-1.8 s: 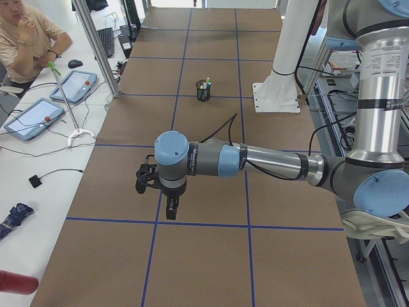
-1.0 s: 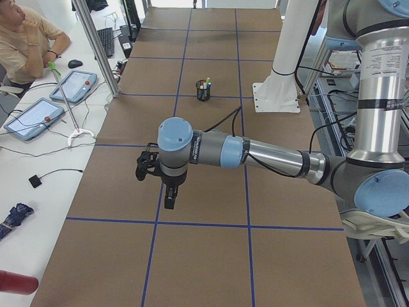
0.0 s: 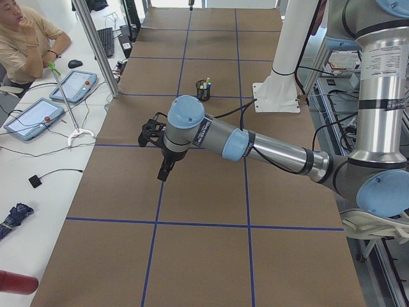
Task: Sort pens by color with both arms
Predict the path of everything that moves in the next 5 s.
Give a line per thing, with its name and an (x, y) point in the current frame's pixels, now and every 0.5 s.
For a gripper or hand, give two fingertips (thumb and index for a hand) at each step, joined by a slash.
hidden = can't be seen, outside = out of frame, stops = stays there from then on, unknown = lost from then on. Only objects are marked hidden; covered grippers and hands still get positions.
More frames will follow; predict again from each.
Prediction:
hand on the left: (20, 21)/(25, 17) (18, 21)/(23, 17) (17, 21)/(22, 16) (17, 21)/(22, 16) (16, 21)/(21, 16) (6, 20)/(8, 15) (3, 22)/(3, 16) (2, 24)/(2, 18) (3, 25)/(3, 20) (12, 24)/(14, 18) (21, 22)/(24, 16)
robot's left gripper: (164, 173)/(174, 153) (163, 149)/(170, 129) (172, 124)/(176, 107) (183, 105)/(186, 91) (194, 89)/(196, 78) (200, 85)/(201, 76) (211, 87)/(211, 79) (213, 84)/(213, 78) (212, 79)/(212, 73) (208, 80)/(209, 75) (208, 82)/(209, 77)
robot's right gripper: (190, 11)/(188, 7) (187, 13)/(186, 8) (187, 15)/(186, 11) (187, 16)/(186, 11) (187, 16)/(185, 11) (187, 17)/(186, 12) (188, 18)/(186, 13) stops

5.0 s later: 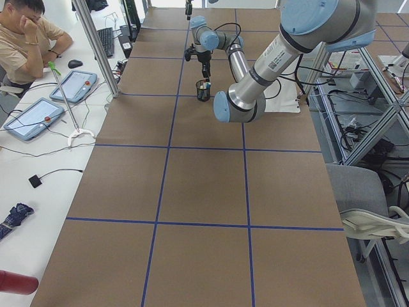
hand on the right: (42, 59)/(41, 65) (42, 59)/(41, 65) (41, 47)/(39, 49) (40, 32)/(37, 30) (39, 18)/(35, 12) (42, 20)/(37, 16) (41, 20)/(36, 16) (38, 17)/(33, 12) stops

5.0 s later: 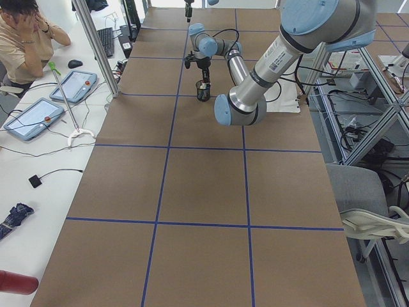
blue marker pen: (205, 90) (205, 89) (205, 88) (205, 86) (203, 80) (200, 74) (185, 73) (169, 71) (153, 70) (155, 76) (159, 80)
robot's left gripper: (209, 87)/(209, 84) (210, 87)/(210, 85) (210, 86)/(210, 85) (211, 83)/(211, 81) (213, 75)/(213, 73) (209, 69)/(209, 67) (194, 63)/(194, 60) (173, 64)/(172, 61) (162, 69)/(162, 67) (164, 79)/(164, 77) (166, 79)/(166, 75)

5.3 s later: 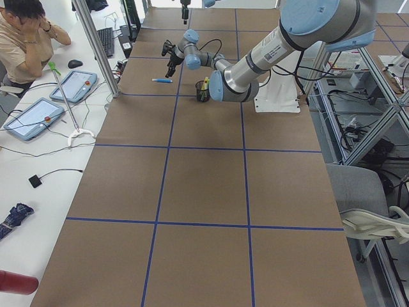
hand on the left: (17, 26)/(22, 19) (17, 26)/(21, 19) (16, 27)/(20, 20) (15, 26)/(19, 19) (13, 23)/(17, 14) (12, 20)/(16, 11) (12, 19)/(16, 11) (13, 21)/(16, 13) (14, 22)/(16, 15) (15, 22)/(19, 14) (17, 21)/(22, 12)
hand on the right: (42, 20)/(37, 18) (42, 21)/(36, 19) (42, 22)/(36, 20) (41, 21)/(35, 19) (39, 17)/(33, 14) (35, 13)/(29, 10) (34, 12)/(27, 7) (35, 12)/(28, 7) stops
robot's left gripper: (167, 78)/(168, 68) (168, 72)/(170, 62) (173, 77)/(176, 68) (172, 93)/(178, 82) (165, 105)/(174, 95) (158, 123)/(169, 112) (157, 139)/(169, 126) stops
robot's right gripper: (185, 25)/(183, 20) (183, 25)/(181, 20) (181, 25)/(180, 20) (178, 28)/(178, 23) (179, 39)/(180, 33) (180, 53)/(182, 46) (189, 68)/(190, 59) (196, 79)/(196, 70) (199, 84)/(199, 78) (203, 86)/(203, 82) (206, 88)/(206, 84)

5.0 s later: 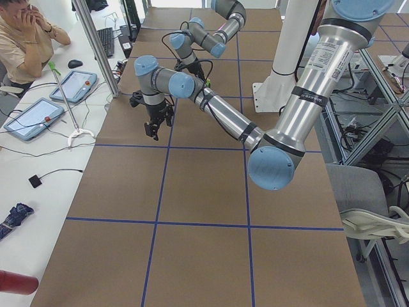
red and white marker pen: hidden hidden hidden (194, 68) (183, 66) (171, 63) hidden hidden hidden hidden hidden
hand on the right: (36, 13)/(30, 9) (38, 15)/(32, 12) (38, 14)/(32, 11) (37, 14)/(31, 9) (37, 14)/(32, 11) (39, 16)/(33, 12) (40, 17)/(35, 14) (40, 17)/(34, 13) (39, 16)/(33, 12) (41, 19)/(36, 17) (41, 19)/(36, 17)
robot's left gripper: (157, 140)/(169, 127) (157, 139)/(169, 127) (158, 140)/(170, 127) (160, 139)/(171, 125) (160, 138)/(172, 125) (161, 135)/(172, 121) (161, 132)/(173, 119) (162, 131)/(173, 117) stops
robot's right gripper: (206, 88)/(206, 84) (206, 86)/(206, 84) (204, 79)/(204, 77) (201, 65)/(201, 63) (189, 57)/(189, 55) (173, 59)/(173, 57) (163, 68)/(164, 66) (159, 74)/(160, 72) (162, 79)/(162, 77) (164, 80)/(164, 78) (165, 81)/(165, 79)

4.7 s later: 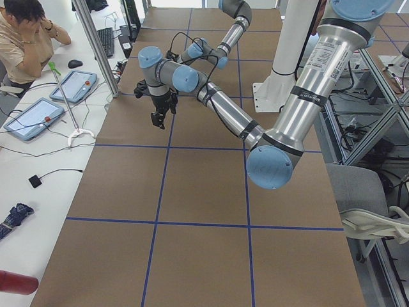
hand on the left: (17, 28)/(23, 20) (16, 25)/(22, 17) (15, 22)/(21, 14) (15, 20)/(21, 12) (15, 20)/(21, 12) (15, 20)/(21, 12) (14, 22)/(19, 13) (13, 21)/(18, 12) (12, 20)/(17, 11) (12, 20)/(17, 11) (15, 20)/(20, 12)
hand on the right: (43, 21)/(38, 20) (40, 18)/(34, 15) (36, 14)/(30, 11) (35, 13)/(28, 9) (35, 13)/(29, 9) (35, 13)/(29, 8) (36, 15)/(30, 11) (34, 13)/(28, 9) (33, 11)/(27, 7) (33, 11)/(27, 7) (36, 13)/(30, 9)
robot's left gripper: (163, 128)/(174, 114) (163, 129)/(174, 115) (163, 128)/(173, 114) (167, 116)/(172, 102) (182, 101)/(180, 88) (195, 88)/(188, 78) (199, 88)/(191, 79) (205, 91)/(198, 83) (207, 91)/(199, 84) (210, 90)/(202, 83) (213, 89)/(205, 83)
robot's right gripper: (164, 80)/(165, 78) (165, 82)/(165, 78) (162, 80)/(164, 71) (158, 70)/(160, 62) (156, 57)/(159, 50) (156, 42)/(158, 35) (156, 35)/(158, 28) stops

